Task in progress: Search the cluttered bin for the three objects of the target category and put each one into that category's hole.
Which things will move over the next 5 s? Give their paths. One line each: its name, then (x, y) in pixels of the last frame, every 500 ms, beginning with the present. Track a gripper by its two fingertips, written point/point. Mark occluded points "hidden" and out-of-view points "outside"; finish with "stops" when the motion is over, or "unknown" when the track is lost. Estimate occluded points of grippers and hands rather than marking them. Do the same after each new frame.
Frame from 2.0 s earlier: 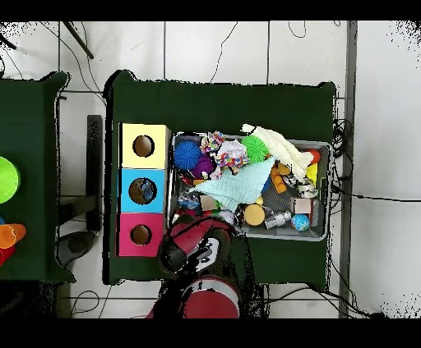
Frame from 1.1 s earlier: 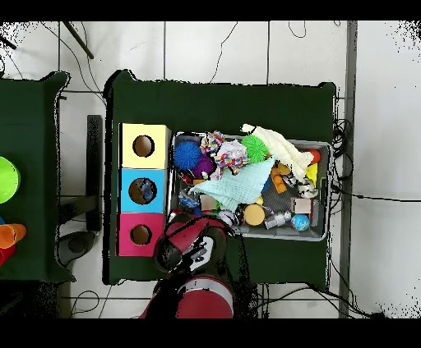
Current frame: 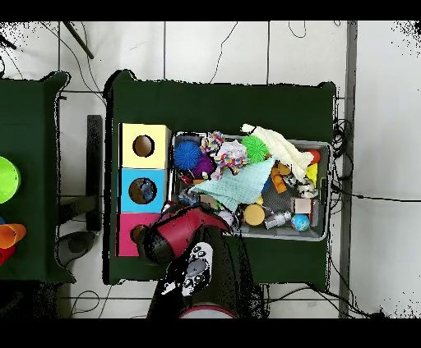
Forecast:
gripper: (191, 203)/(191, 203) (185, 197)/(197, 201) (195, 196)/(207, 201) (198, 189)/(210, 193) (198, 189)/(209, 193) (198, 189)/(209, 193) (192, 188)/(203, 191) (182, 189)/(193, 192) (182, 189)/(194, 191) (183, 186)/(183, 186) (187, 194)/(187, 194)

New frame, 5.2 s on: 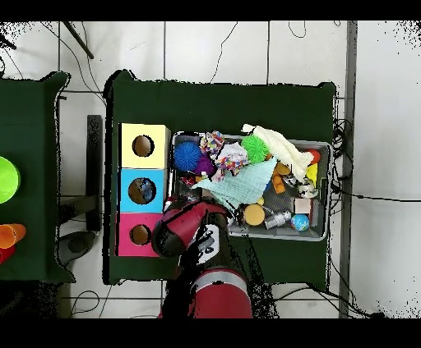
blue toy fish: (189, 199) (189, 199) (189, 199) (189, 199) (189, 199) (192, 193) (194, 190) (195, 190) (195, 189) (191, 190) (189, 192)
gripper: (188, 197)/(188, 197) (188, 199)/(188, 199) (186, 201)/(197, 204) (189, 205)/(200, 207) (195, 207)/(206, 209) (203, 197)/(215, 200) (205, 196)/(217, 199) (208, 196)/(213, 197) (209, 196)/(209, 196) (207, 197)/(207, 197) (206, 199)/(206, 199)

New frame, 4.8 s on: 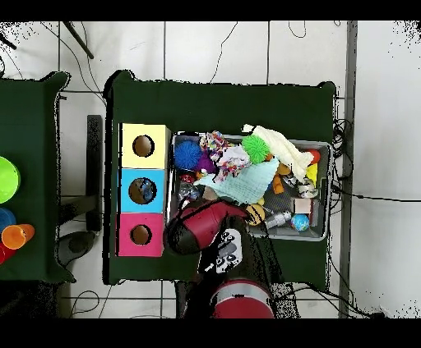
gripper: (206, 199)/(206, 199) (205, 193)/(205, 193) (197, 191)/(209, 195) (194, 195)/(206, 199) (196, 187)/(208, 190) (194, 184)/(206, 188) (186, 181)/(198, 184) (185, 174)/(197, 177) stops

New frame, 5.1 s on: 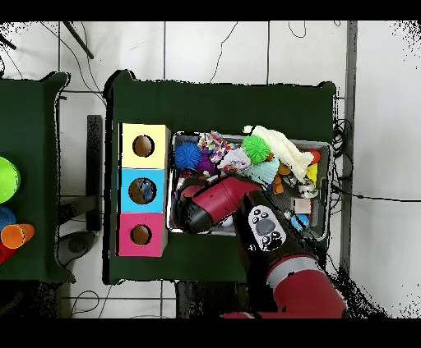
gripper: (189, 173)/(198, 175) (192, 175)/(198, 177) (190, 177)/(192, 177) (180, 177)/(193, 179) (181, 178)/(194, 180) (182, 184)/(195, 186) (185, 190)/(198, 192) (185, 193)/(198, 194) (187, 193)/(199, 195) (193, 199)/(205, 202) (186, 208)/(198, 210)

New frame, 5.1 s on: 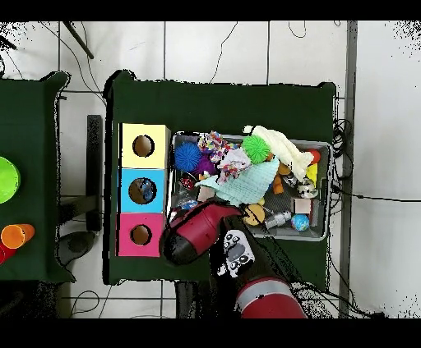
blue toy fish: (187, 204) (187, 204) (187, 204) (187, 204) (187, 198) (187, 192) stops
gripper: (184, 210)/(196, 211) (182, 218)/(194, 219) (183, 219)/(195, 220) (185, 218)/(196, 219) (186, 208)/(198, 210) (187, 202)/(199, 205) (187, 202)/(196, 204) (187, 203)/(187, 203) (184, 203)/(191, 204) (183, 202)/(195, 204) (181, 198)/(193, 200)

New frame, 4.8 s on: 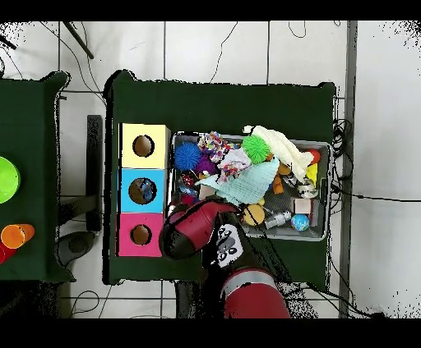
gripper: (183, 201)/(195, 203) (181, 197)/(193, 199) (181, 192)/(193, 194) (183, 192)/(195, 193) (187, 191)/(199, 192) (191, 197)/(203, 197) (200, 194)/(212, 195) (208, 190)/(220, 192) (213, 184)/(225, 186) (205, 180)/(218, 182) (198, 176)/(210, 178)

